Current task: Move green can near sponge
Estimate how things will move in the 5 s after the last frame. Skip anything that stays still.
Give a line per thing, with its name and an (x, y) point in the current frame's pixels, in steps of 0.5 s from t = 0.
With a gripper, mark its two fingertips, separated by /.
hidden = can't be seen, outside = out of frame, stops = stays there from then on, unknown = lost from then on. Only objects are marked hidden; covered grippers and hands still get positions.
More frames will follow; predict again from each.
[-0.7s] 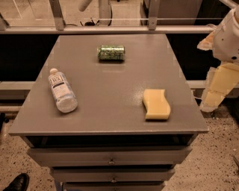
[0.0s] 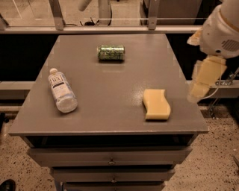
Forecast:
robot gripper with yellow fingers: (192, 99)/(189, 42) (170, 80)/(169, 32) (149, 60)/(150, 22) (147, 63)/(151, 26) (140, 65)/(150, 30) (124, 57)/(138, 29) (117, 56)/(131, 32) (112, 58)/(125, 36) (109, 62)/(121, 40) (112, 59)/(117, 47) (114, 58)/(118, 47)

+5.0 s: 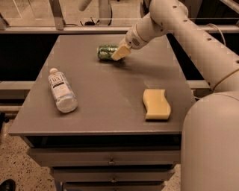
green can: (112, 53) (124, 60) (137, 67) (153, 73) (168, 78) (172, 82) (170, 86) (169, 87) (168, 86) (167, 85) (167, 84)
yellow sponge: (156, 104) (156, 104) (156, 104) (156, 104) (156, 104) (156, 106) (155, 109) stops
robot gripper with yellow fingers: (114, 58)/(118, 47) (128, 65)/(131, 53) (142, 73)/(144, 59) (158, 79)/(159, 64) (175, 84)/(174, 69) (179, 89)/(178, 73) (177, 94)/(175, 78) (176, 95)/(173, 78) (178, 99)/(172, 72) (182, 102)/(174, 65) (186, 100)/(180, 62)

